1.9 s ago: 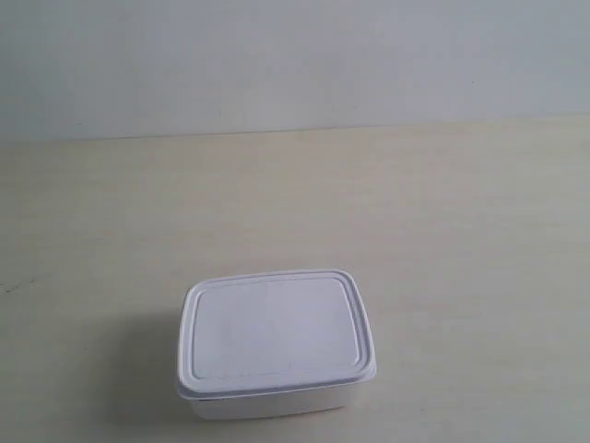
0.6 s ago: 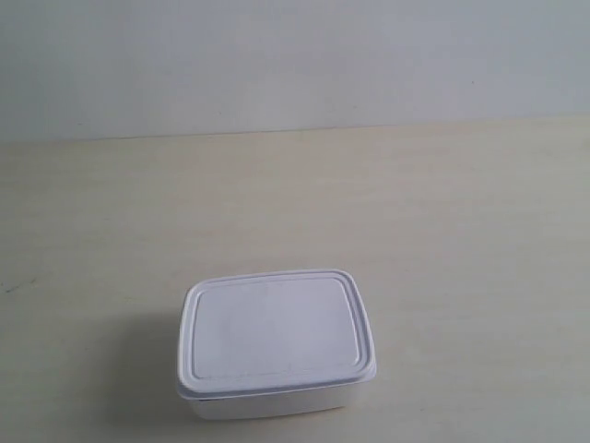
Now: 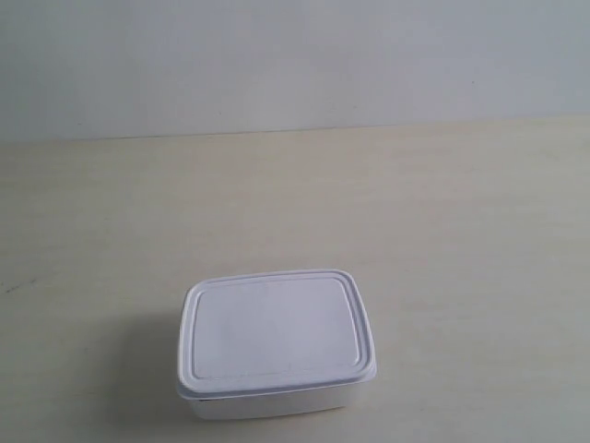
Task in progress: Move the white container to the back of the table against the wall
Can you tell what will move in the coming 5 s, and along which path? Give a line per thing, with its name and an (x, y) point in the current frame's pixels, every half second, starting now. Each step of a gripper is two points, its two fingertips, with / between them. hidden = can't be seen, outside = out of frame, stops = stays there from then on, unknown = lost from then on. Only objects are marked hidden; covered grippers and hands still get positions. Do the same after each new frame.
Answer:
robot's left gripper: outside outside outside (55, 194)/(55, 194) (136, 229)/(137, 229) (191, 304)/(192, 305) (160, 433)/(161, 433) outside outside (231, 417)/(232, 417) (232, 416)/(233, 416)
robot's right gripper: outside outside outside (497, 106)/(497, 107) (417, 182)/(418, 182) (376, 314)/(377, 314) (388, 425)/(388, 425) (355, 440)/(356, 440) (355, 430)/(355, 430) (343, 410)/(344, 410) (346, 414)/(347, 414)

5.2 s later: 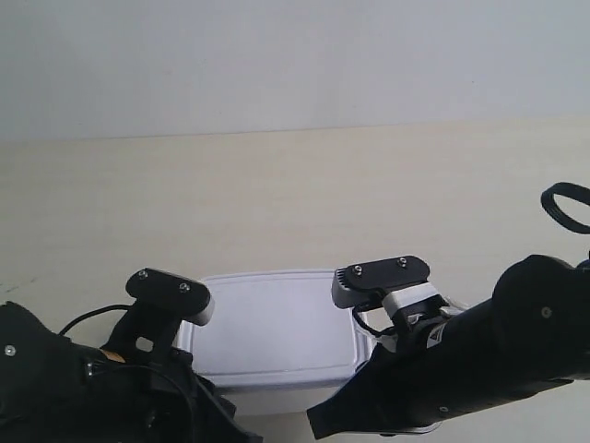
white lidded container: (276, 341) (271, 321) (268, 310) (267, 292) (269, 272) (273, 253) (277, 234) (284, 216) (286, 201) (284, 183) (283, 173)
robot's left gripper: (234, 417)/(234, 418) (231, 391)/(232, 392) (227, 372)/(227, 373) (220, 356)/(220, 356) (235, 330)/(235, 330) (239, 292)/(239, 292) (245, 284)/(246, 284) (248, 256)/(249, 256) (248, 244)/(249, 244) (243, 217)/(243, 217) (251, 206)/(252, 206)
robot's right gripper: (347, 412)/(347, 411) (325, 373)/(326, 373) (329, 381)/(329, 381) (301, 354)/(301, 354) (331, 327)/(331, 327) (316, 305)/(316, 305) (312, 286)/(313, 286) (330, 266)/(331, 266) (320, 244)/(320, 244) (322, 215)/(322, 215) (321, 199)/(321, 199)

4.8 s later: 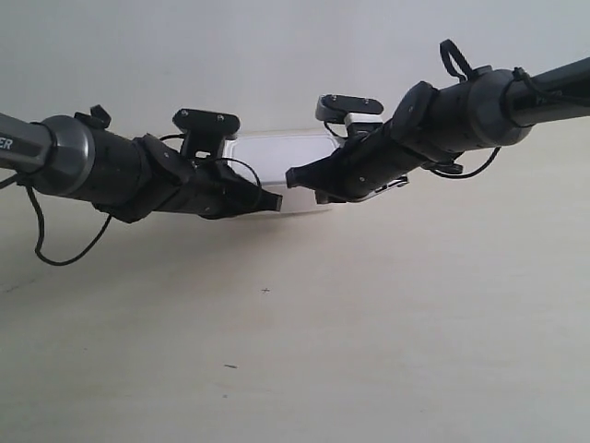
white lidded container: (282, 174) (284, 172) (283, 162) (283, 153) (282, 146) (280, 142) (279, 137) stops
robot's left gripper: (248, 199)/(248, 199) (252, 208)/(253, 208) (247, 193)/(247, 193) (244, 183)/(245, 183) (251, 183)/(252, 183) (252, 176)/(252, 176) (246, 162)/(247, 162) (252, 171)/(253, 171) (229, 174)/(230, 175) (173, 153)/(173, 153) (84, 46)/(84, 46)
robot's right gripper: (317, 199)/(317, 199) (318, 195)/(318, 195) (310, 195)/(311, 195) (308, 184)/(308, 184) (317, 171)/(318, 171) (320, 172)/(320, 172) (315, 167)/(315, 167) (314, 166)/(314, 166) (313, 174)/(313, 174) (356, 135)/(357, 135) (411, 0)/(411, 0)

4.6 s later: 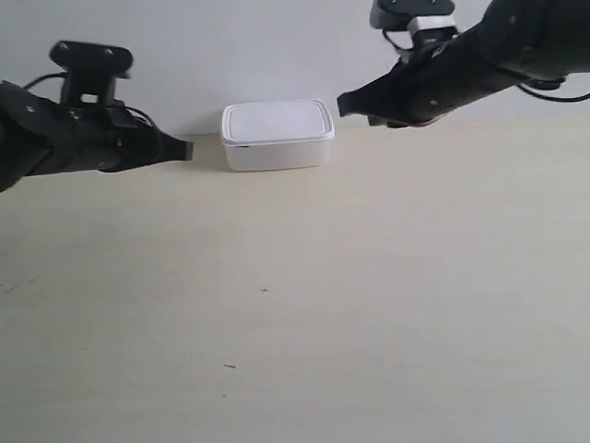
robot's left gripper: (156, 139)/(156, 139) (38, 30)/(38, 30) outside outside outside outside outside outside outside outside outside
robot's right gripper: (370, 117)/(371, 117) outside outside outside outside outside outside outside outside outside outside

